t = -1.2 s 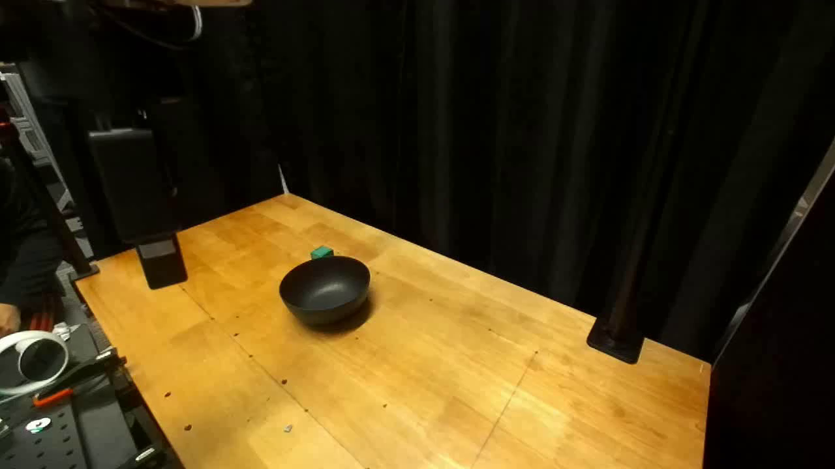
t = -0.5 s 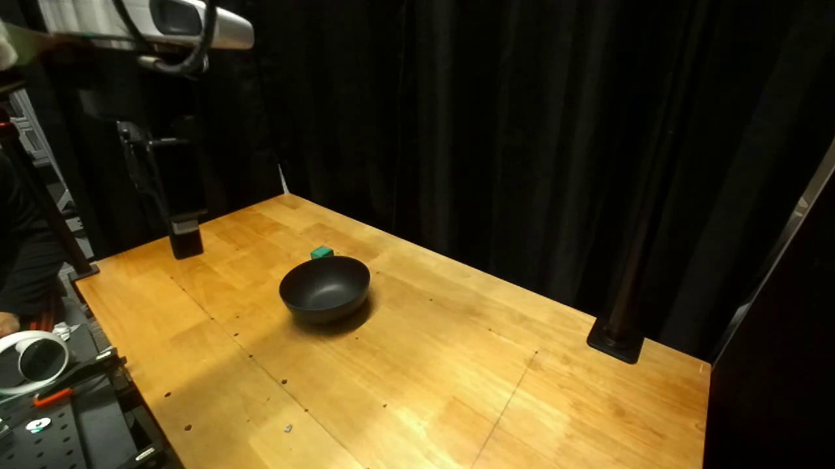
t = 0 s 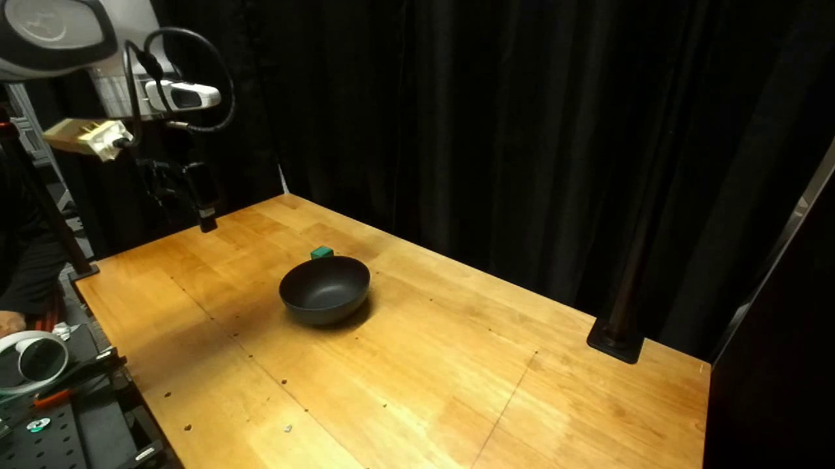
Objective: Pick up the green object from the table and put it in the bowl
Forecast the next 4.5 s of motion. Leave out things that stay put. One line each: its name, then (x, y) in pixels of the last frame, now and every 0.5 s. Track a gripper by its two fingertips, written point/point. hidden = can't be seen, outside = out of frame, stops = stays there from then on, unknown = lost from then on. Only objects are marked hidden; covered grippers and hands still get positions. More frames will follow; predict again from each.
green block: (322, 255) (322, 255) (322, 255) (322, 255) (322, 255) (321, 255) (333, 243) (338, 245) (330, 266) (316, 298)
gripper: (211, 229)/(180, 222) (236, 250)/(208, 242) (290, 251)/(266, 243) (311, 254)/(290, 245) (325, 256)/(305, 247) (326, 259)/(316, 254) (331, 253)/(323, 249) (354, 240)/(348, 237) (332, 267)/(324, 262) (328, 252)/(306, 240)

